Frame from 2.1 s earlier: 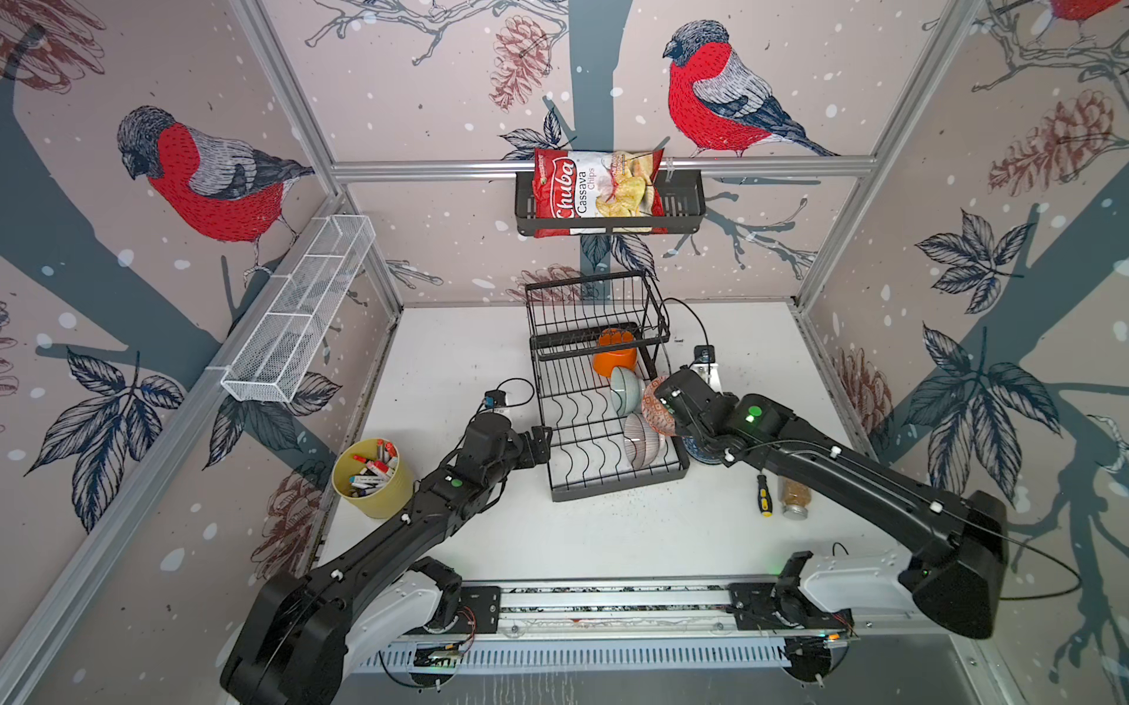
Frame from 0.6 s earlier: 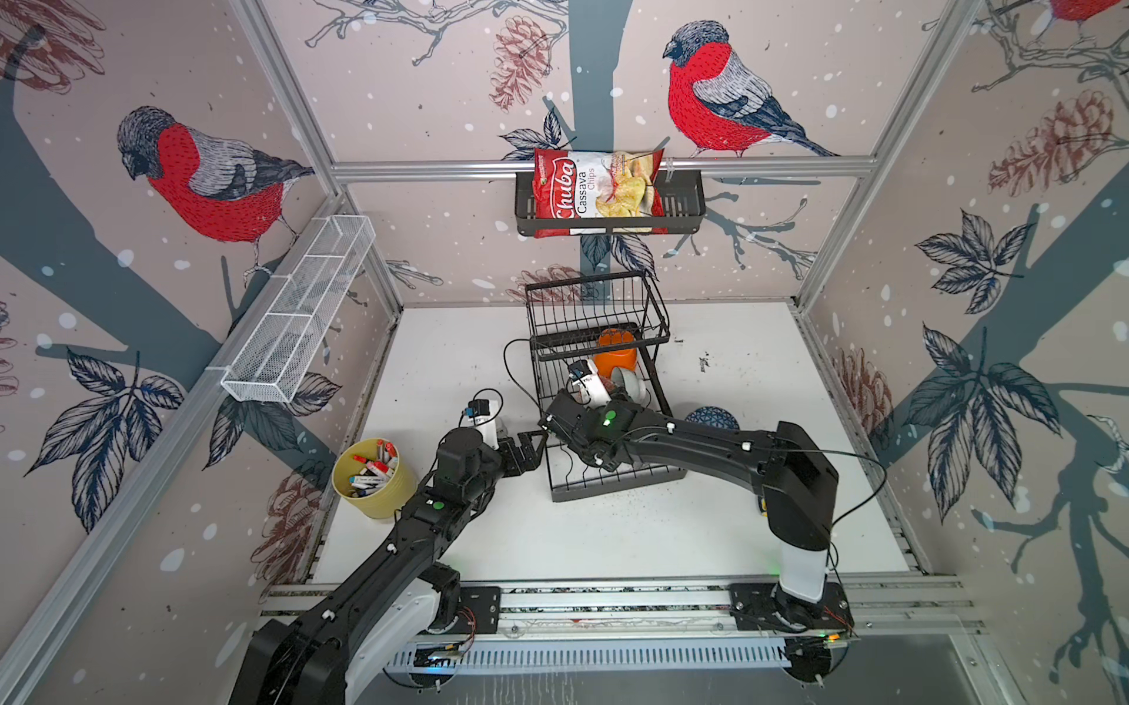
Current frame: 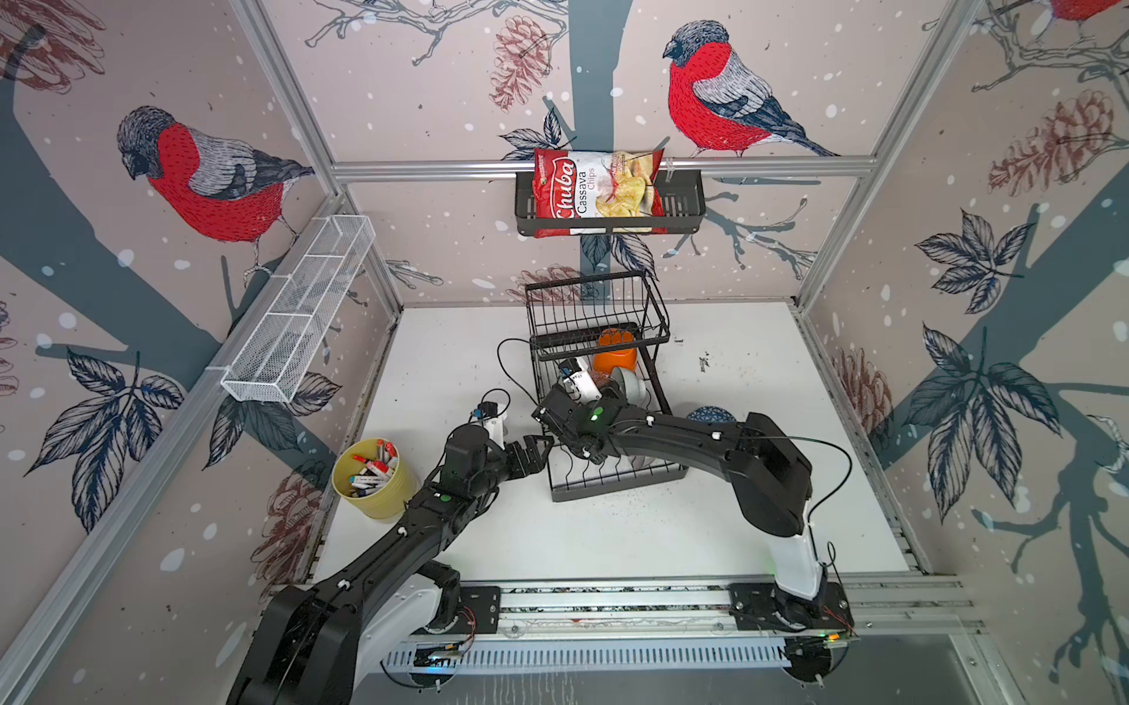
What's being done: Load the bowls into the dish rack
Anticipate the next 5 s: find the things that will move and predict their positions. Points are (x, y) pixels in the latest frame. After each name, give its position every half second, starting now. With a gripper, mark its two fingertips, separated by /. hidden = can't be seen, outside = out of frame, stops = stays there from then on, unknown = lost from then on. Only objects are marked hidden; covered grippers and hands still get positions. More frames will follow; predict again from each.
robot's left gripper: (522, 447)/(552, 440) (521, 446)/(552, 440) (520, 447)/(551, 441) (520, 448)/(551, 443) (520, 450)/(551, 444) (520, 450)/(551, 444) (518, 451)/(550, 445) (519, 450)/(550, 444) (520, 451)/(551, 444) (527, 456)/(557, 449) (542, 460)/(572, 455)
robot's right gripper: (613, 385)/(615, 384) (610, 382)/(612, 381) (612, 380)/(614, 378) (611, 379)/(613, 378) (606, 381)/(608, 380) (599, 386)/(603, 383) (594, 391)/(603, 383) (587, 393)/(608, 377) (582, 403)/(611, 384) (592, 420)/(628, 402) (643, 409)/(684, 404)

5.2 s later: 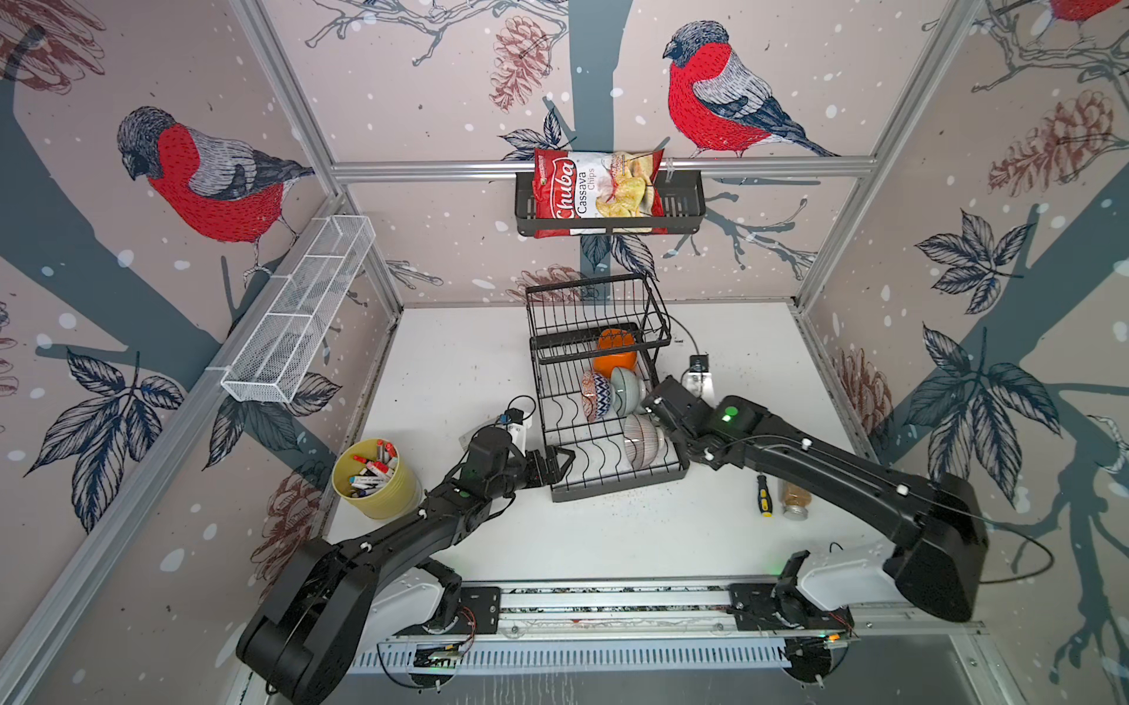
dark blue patterned bowl: hidden hidden hidden (716, 431) (716, 429) (716, 427) (718, 425) (716, 416) (698, 403) (649, 402) (619, 402)
robot's right gripper: (679, 410)/(719, 411) (732, 419)/(767, 429) (739, 428)/(766, 435) (740, 432)/(753, 436) (742, 434)/(749, 435) (743, 431)/(747, 432) (747, 429)/(750, 430) (748, 416)/(751, 417) (737, 398)/(740, 399) (702, 394)/(705, 394) (661, 403)/(664, 403)

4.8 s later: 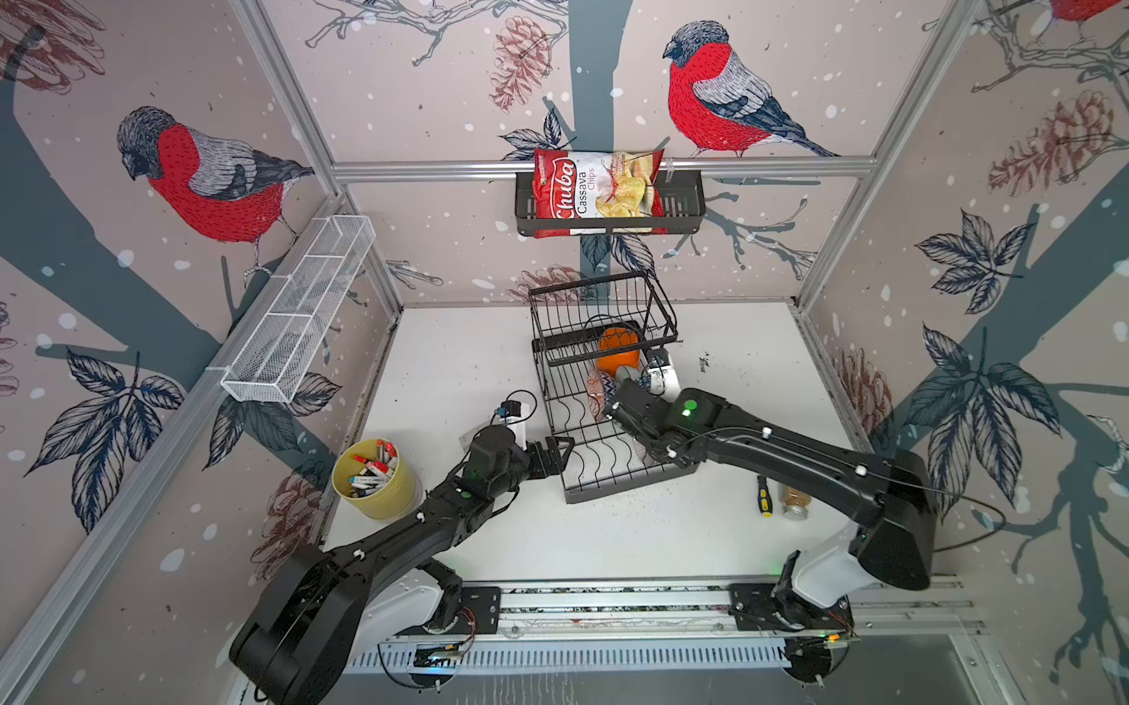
dark blue patterned bowl: (619, 402) hidden hidden hidden (609, 428) (610, 428) (612, 429) (612, 434) stops
robot's left gripper: (542, 446)/(573, 441) (518, 440)/(549, 434) (517, 443)/(548, 437) (513, 443)/(545, 436) stops
robot's right gripper: (675, 399)/(678, 398) (648, 406)/(651, 405) (641, 407)/(644, 406) (640, 420)/(642, 419) (643, 428)/(645, 427) (643, 423)/(645, 422) (633, 425)/(635, 424) (626, 428)/(627, 427) (624, 429)/(625, 428) (622, 436)/(626, 433) (620, 444)/(628, 437)

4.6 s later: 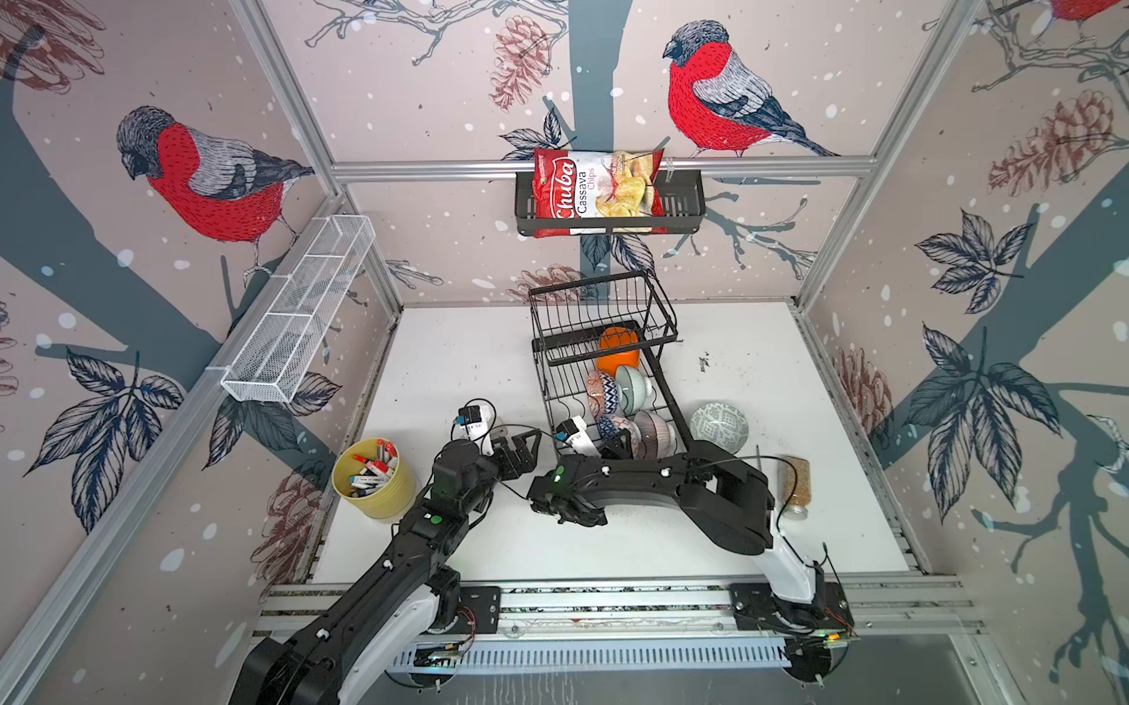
pale green patterned bowl: (718, 428) (718, 428) (718, 428) (718, 428) (718, 428) hidden (718, 428) (716, 428) (716, 428) (716, 417) (712, 403)
robot's left gripper: (507, 439)/(539, 432) (506, 439)/(539, 432) (506, 435)/(538, 428) (507, 432)/(540, 426) (515, 433)/(548, 429) (524, 432)/(555, 429) (542, 431)/(572, 431) (549, 430)/(578, 429) stops
robot's right gripper: (622, 437)/(626, 433) (618, 446)/(629, 437) (605, 451)/(630, 435) (599, 440)/(634, 423) (624, 427)/(663, 416) (686, 414)/(718, 417) (729, 420)/(757, 428) (740, 430)/(760, 438) (741, 432)/(749, 436) (744, 431)/(746, 432) (739, 408)/(742, 409)

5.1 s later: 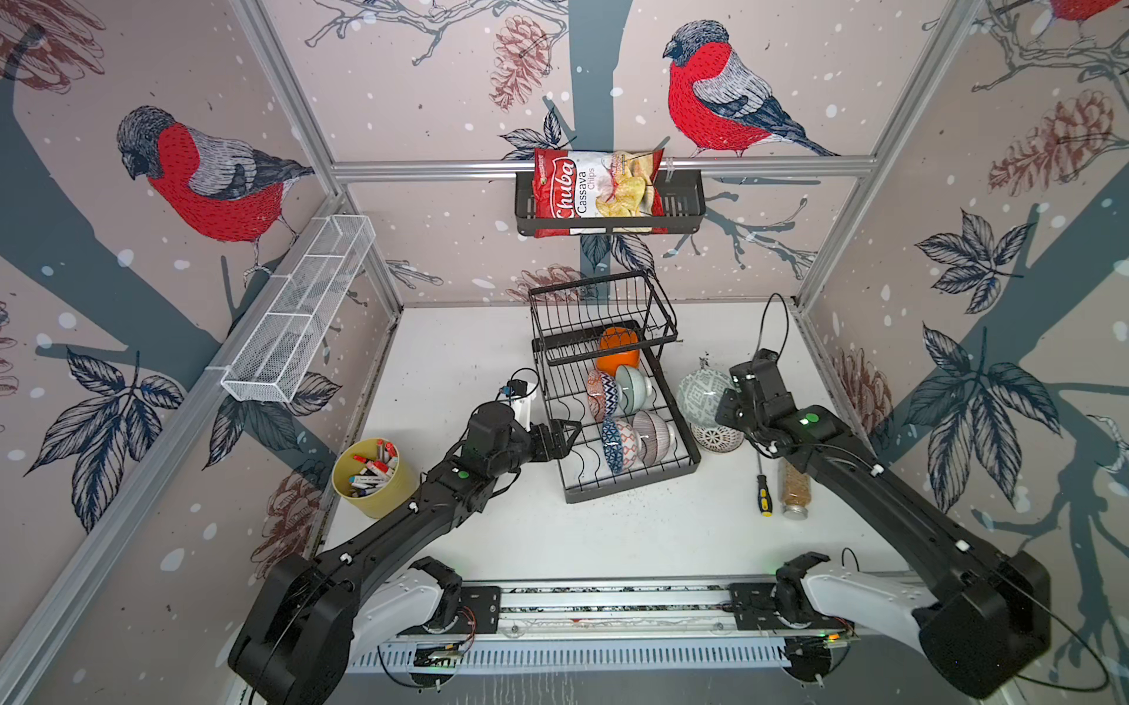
pale green patterned bowl: (707, 398) (654, 393) (602, 400) (590, 409) (579, 418) (576, 420) (575, 422) (575, 426) (574, 427) (569, 419) (566, 415)
robot's left gripper: (550, 429)/(581, 426) (552, 418)/(580, 416) (559, 415)/(589, 414) (553, 417)/(578, 415) (552, 419)/(567, 418) (553, 421)/(558, 421) (553, 420)/(557, 419) (555, 426)/(558, 426) (553, 430)/(555, 430) (547, 421)/(550, 421) (547, 418)/(550, 417)
robot's right gripper: (732, 404)/(734, 404) (684, 392)/(686, 392) (632, 393)/(635, 393) (610, 400)/(613, 400) (600, 402)/(603, 401) (599, 403)/(602, 402) (599, 404)/(602, 404) (593, 404)/(603, 401) (593, 410)/(605, 406) (586, 403)/(601, 398) (579, 400)/(594, 394)

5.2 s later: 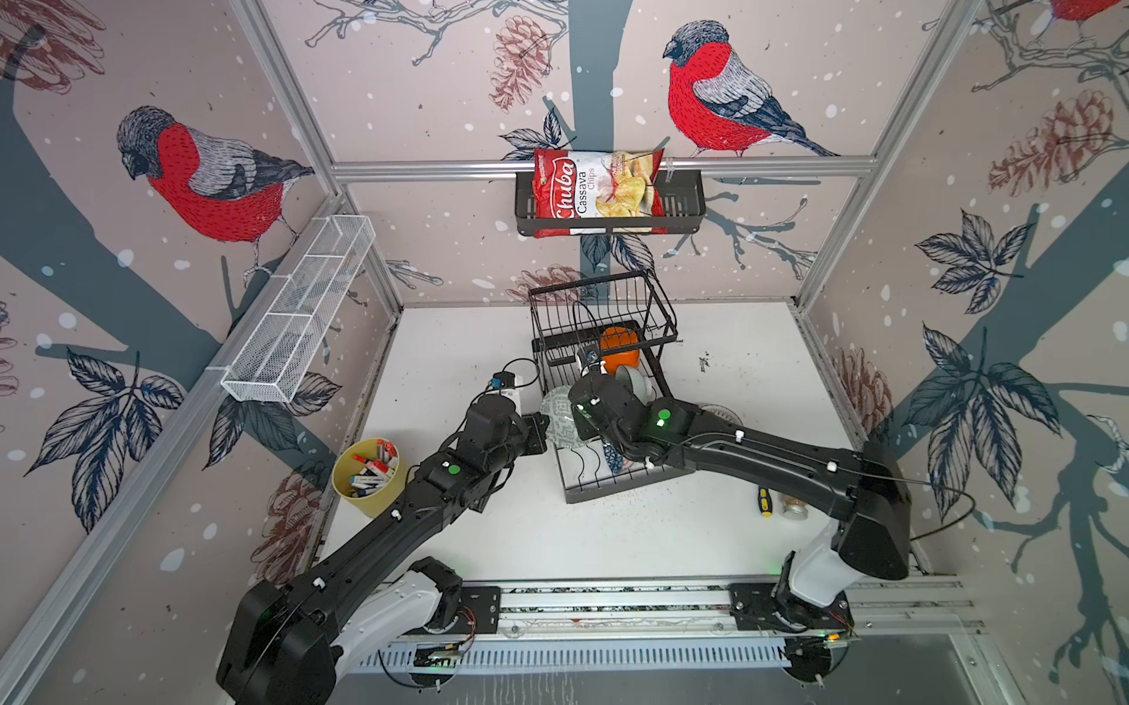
pale green patterned bowl: (566, 416) (568, 414) (569, 413) hidden (577, 402) (580, 398) stops
robot's left gripper: (546, 419)/(549, 419) (543, 421)/(546, 421) (538, 422)/(546, 421) (516, 423)/(551, 417) (494, 424)/(529, 413) (487, 430)/(523, 416) (484, 436)/(519, 422) (478, 435)/(514, 420) (476, 435)/(511, 416) (462, 432)/(495, 410) (461, 434)/(494, 412)

